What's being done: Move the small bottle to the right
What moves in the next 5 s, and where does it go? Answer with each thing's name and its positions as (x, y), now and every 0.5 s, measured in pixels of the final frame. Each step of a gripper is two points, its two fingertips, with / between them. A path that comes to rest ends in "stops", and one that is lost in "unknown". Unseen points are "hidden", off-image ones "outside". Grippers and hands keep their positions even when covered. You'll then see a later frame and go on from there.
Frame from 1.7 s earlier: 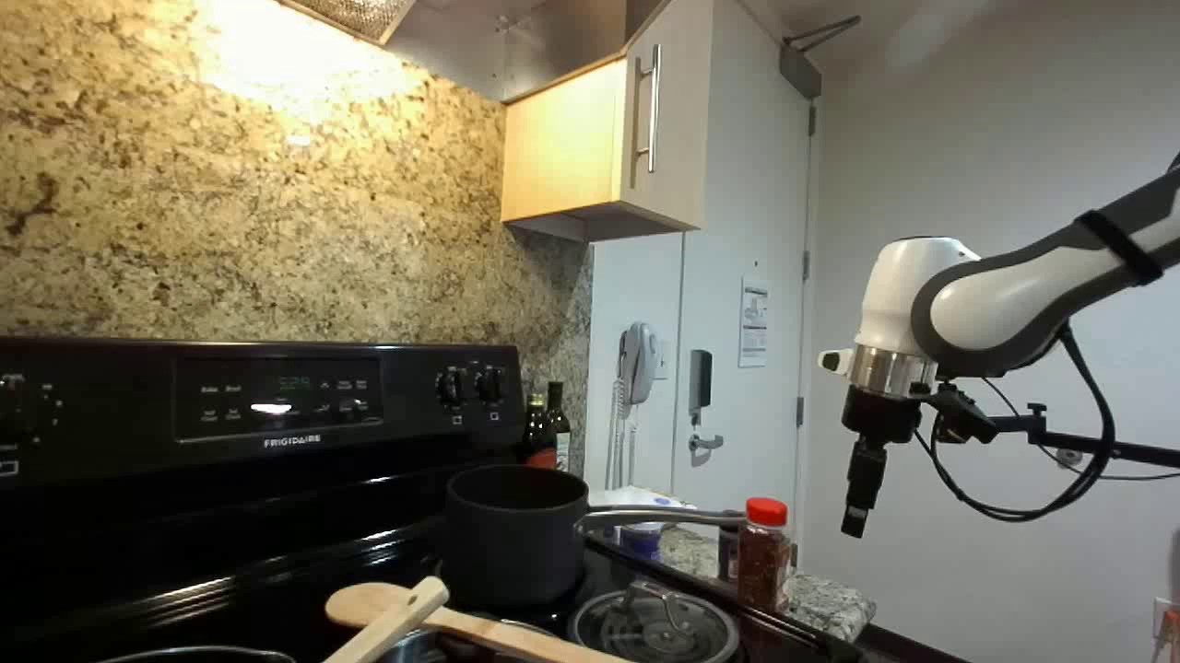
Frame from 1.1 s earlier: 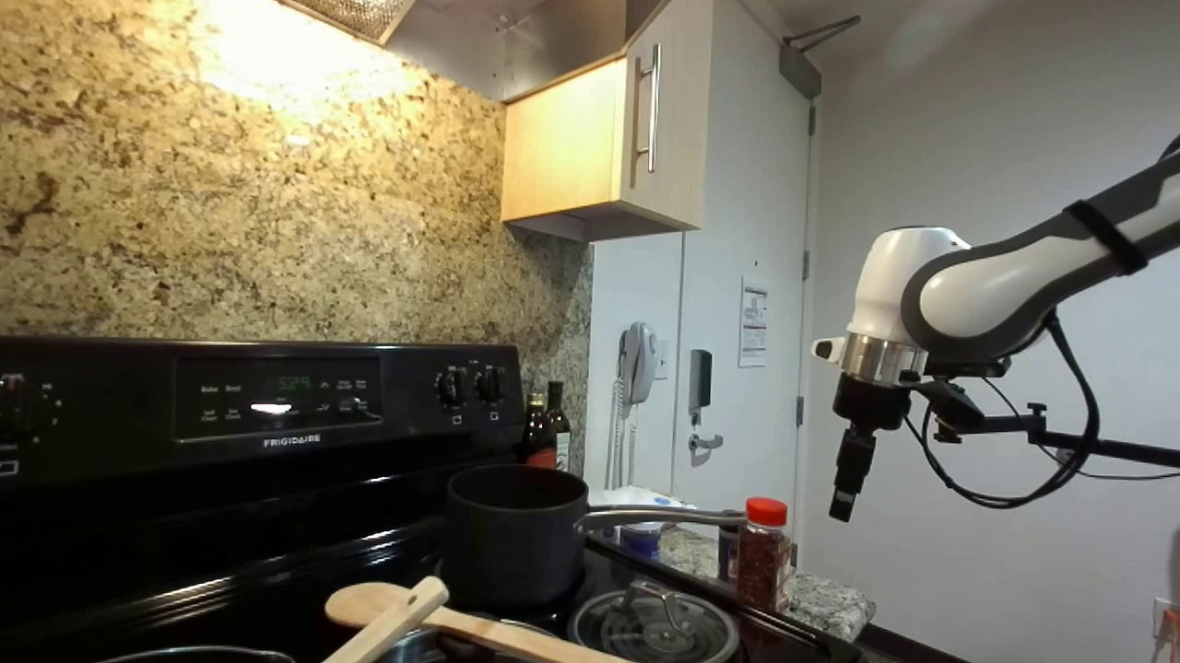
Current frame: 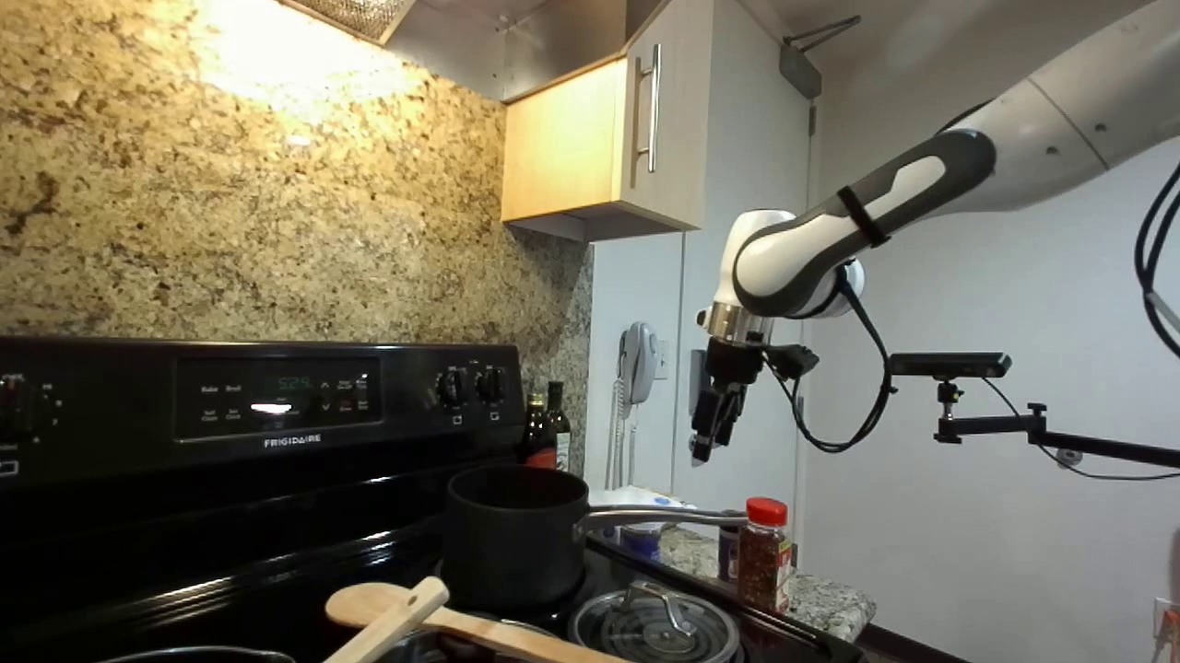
gripper: (721, 444)/(701, 459) (739, 448)/(716, 460) (727, 475)/(701, 487) (738, 489)/(711, 500) (734, 509)/(715, 519) (726, 516)/(720, 520) (730, 515)/(719, 520) (742, 507)/(717, 518) (757, 511)/(727, 522) (758, 525)/(741, 532) (757, 525)/(742, 532)

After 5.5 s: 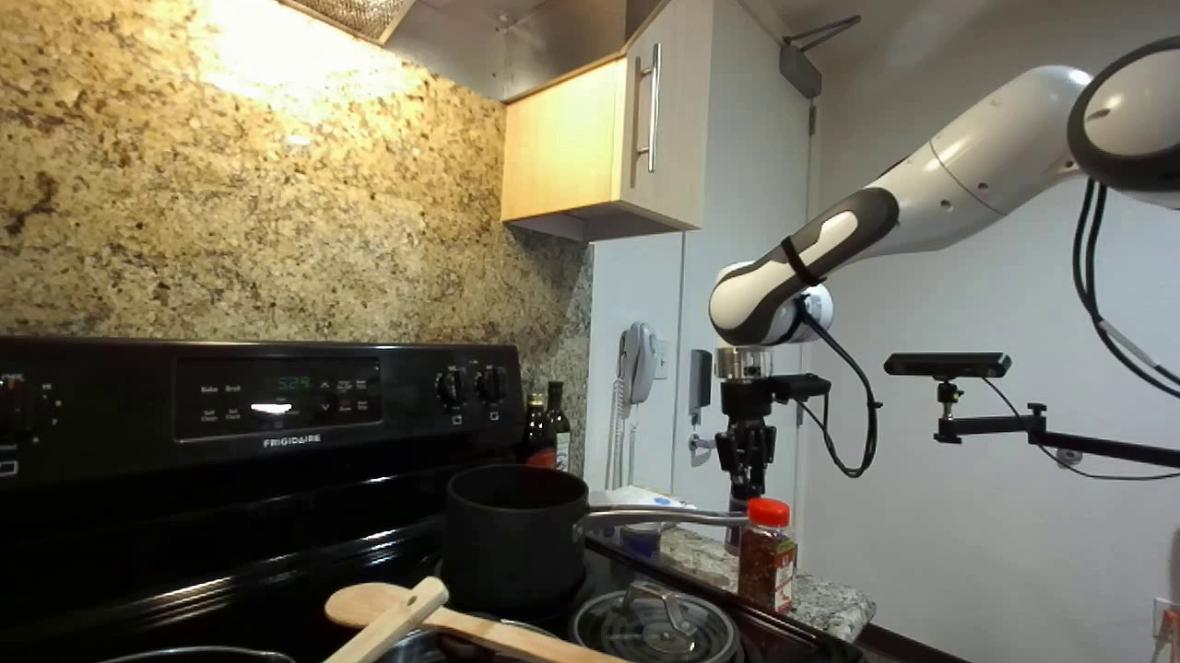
small blue-labelled spice bottle: (743, 519) (766, 514) (793, 532) (809, 545) (811, 550) (809, 554) stops
gripper: (758, 494)/(743, 499) (778, 479)/(763, 485) (810, 502)/(793, 508) (824, 518)/(809, 526) (818, 520)/(805, 529) (816, 526)/(804, 535) (816, 526)/(804, 538) (813, 511)/(794, 529) (805, 483)/(784, 498) (786, 444)/(765, 456) (785, 442)/(753, 454)

